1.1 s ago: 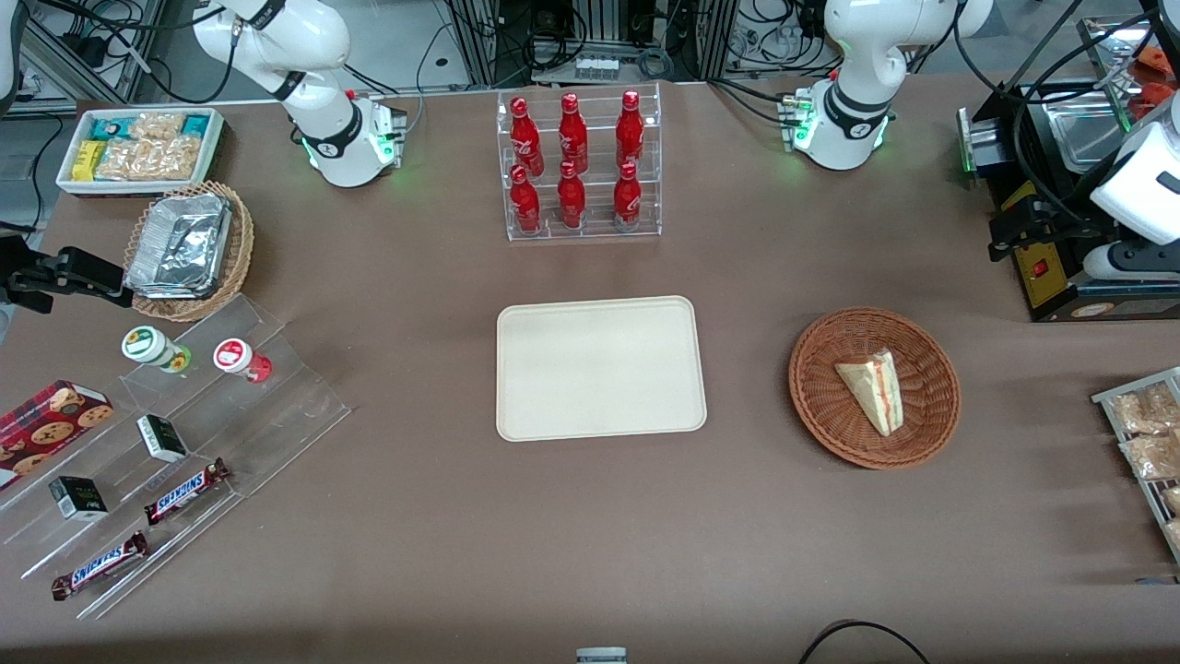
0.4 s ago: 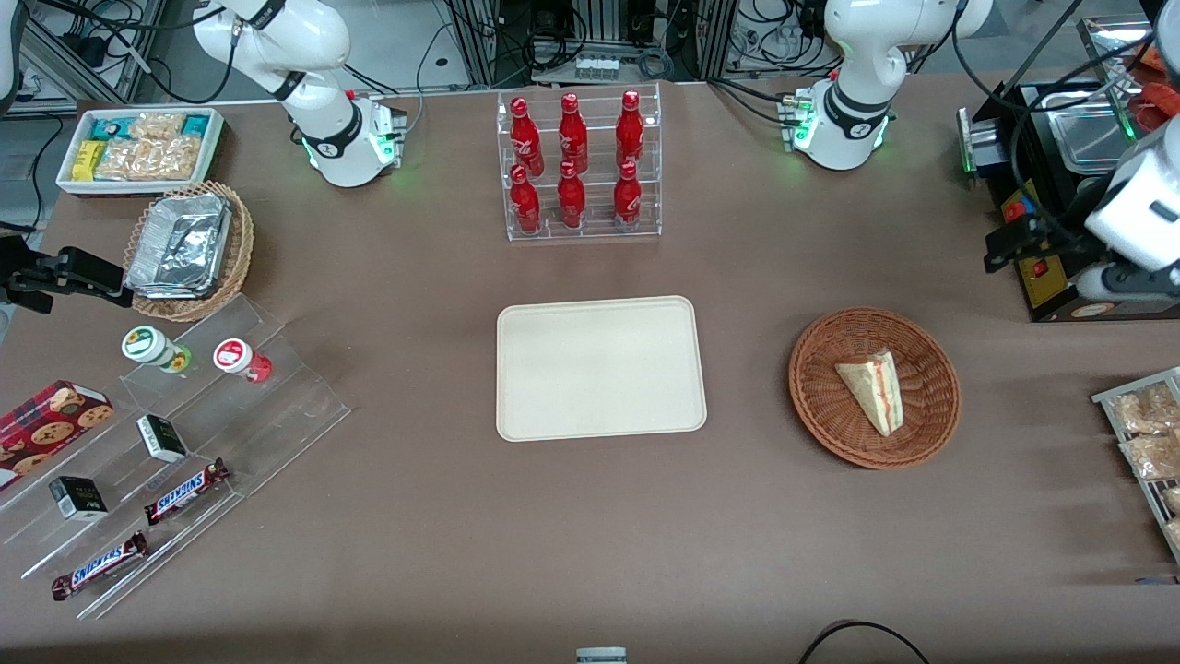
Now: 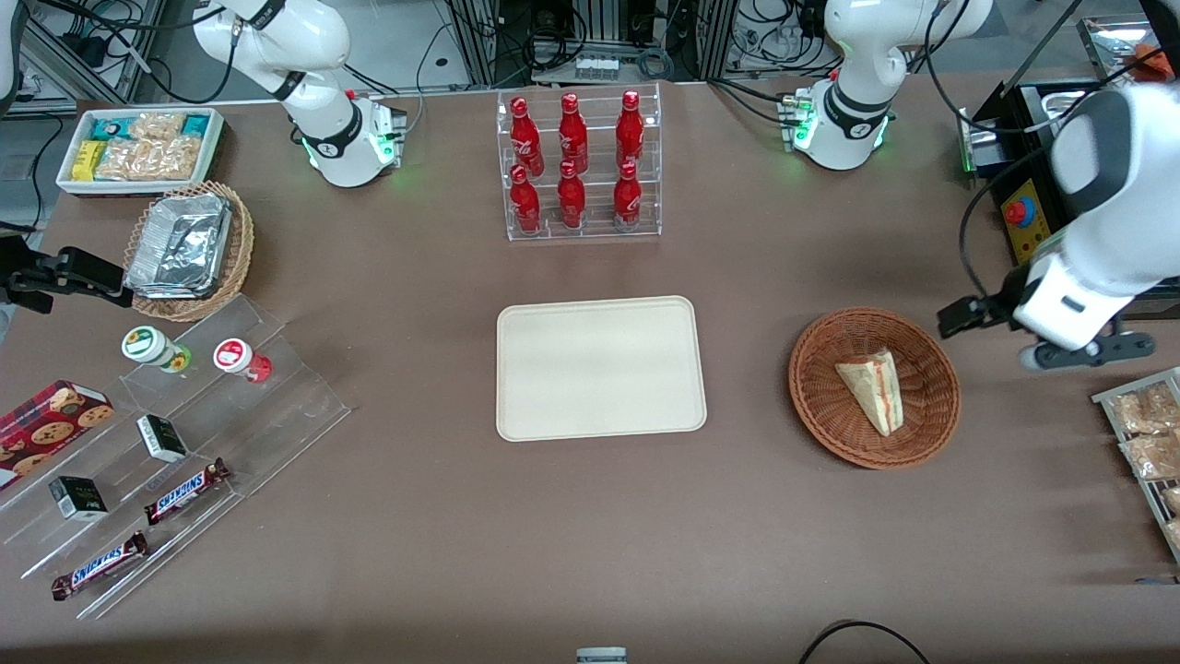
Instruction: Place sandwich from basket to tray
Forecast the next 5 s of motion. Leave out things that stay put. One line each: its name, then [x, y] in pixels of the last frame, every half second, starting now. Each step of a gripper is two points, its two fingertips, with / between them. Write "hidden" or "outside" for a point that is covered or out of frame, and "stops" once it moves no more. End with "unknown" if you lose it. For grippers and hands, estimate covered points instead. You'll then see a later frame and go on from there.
wrapped triangular sandwich: [874, 389] [874, 389] [874, 389] [874, 389] [875, 391] [882, 398] [879, 399] [874, 397] [788, 390] [688, 383] [618, 376]
gripper: [943, 334]/[1005, 325] [875, 370]/[925, 352] [858, 371]/[904, 353] [858, 365]/[904, 347] [855, 363]/[892, 348] [874, 366]/[881, 364] [896, 366]/[897, 366] [876, 354]/[876, 353] [790, 341]/[791, 341] [681, 334]/[682, 334] [616, 332]/[617, 332]

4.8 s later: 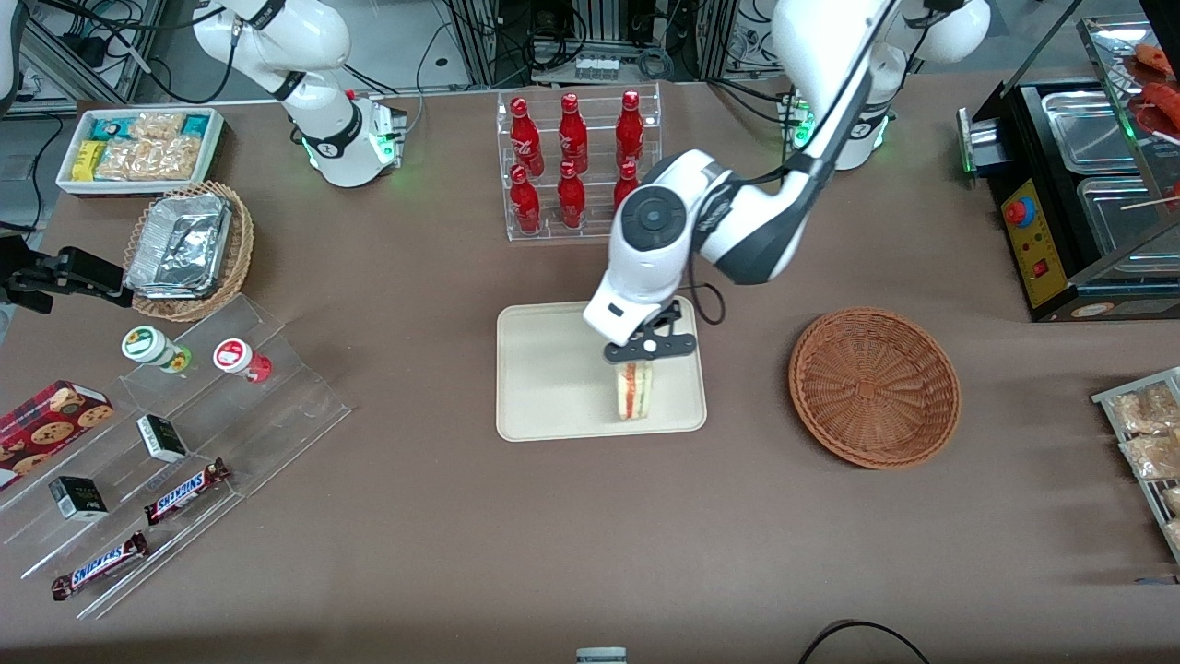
wrapped triangular sandwich: [634, 380] [602, 371] [593, 367] stops
gripper: [636, 335]/[636, 334] [595, 329]/[595, 329] [591, 328]/[592, 328] [589, 324]/[589, 324] [576, 327]/[603, 322] [564, 326]/[613, 314] [584, 325]/[638, 310] [665, 329]/[723, 308] [781, 324]/[844, 302] [927, 294]/[996, 279] [995, 248]/[1064, 239]

